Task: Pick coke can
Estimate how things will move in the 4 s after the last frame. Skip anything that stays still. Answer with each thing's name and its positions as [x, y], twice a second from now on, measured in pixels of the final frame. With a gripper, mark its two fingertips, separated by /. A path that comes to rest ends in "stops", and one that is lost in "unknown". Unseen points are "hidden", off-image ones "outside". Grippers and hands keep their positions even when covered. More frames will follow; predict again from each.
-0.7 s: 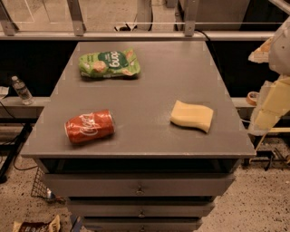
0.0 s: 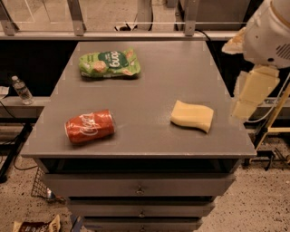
red coke can: [90, 126] [90, 126] [90, 126] [90, 126] [90, 126] [89, 126] [89, 126] [88, 123] [89, 116]
robot gripper: [236, 122]/[223, 51] [199, 120]/[175, 47] [163, 118]/[126, 43] [146, 125]/[113, 60] [129, 132]/[99, 77] [116, 137]/[91, 93] [109, 136]/[93, 105] [106, 132]/[95, 110] [108, 125]/[96, 102]

